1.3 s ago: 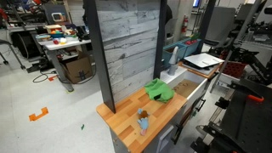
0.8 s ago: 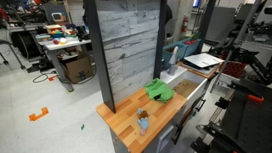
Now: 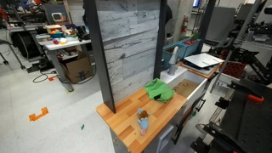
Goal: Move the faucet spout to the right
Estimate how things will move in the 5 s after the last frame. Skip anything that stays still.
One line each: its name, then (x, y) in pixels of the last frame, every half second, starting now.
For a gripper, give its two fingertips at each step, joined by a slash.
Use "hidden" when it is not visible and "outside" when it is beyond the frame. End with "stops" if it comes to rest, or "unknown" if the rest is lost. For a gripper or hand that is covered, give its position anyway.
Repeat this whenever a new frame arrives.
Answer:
gray curved faucet spout: (174, 56) (174, 56) (174, 56) (174, 56) (174, 56) (174, 56) (174, 56) (177, 57) (179, 56) stops
black robot gripper: outside outside (201, 19)/(220, 23) (187, 37)/(205, 41) (181, 42)/(196, 46) (176, 46)/(187, 49) (173, 50)/(179, 51) (176, 50)/(180, 51) (180, 50)/(184, 51) (182, 50)/(187, 51) (181, 50)/(188, 53)

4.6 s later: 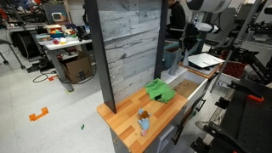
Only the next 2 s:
black robot gripper: (183, 50)/(187, 51) (181, 50)/(189, 53) (180, 50)/(190, 54) (184, 48)/(197, 53) (205, 43)/(225, 43)

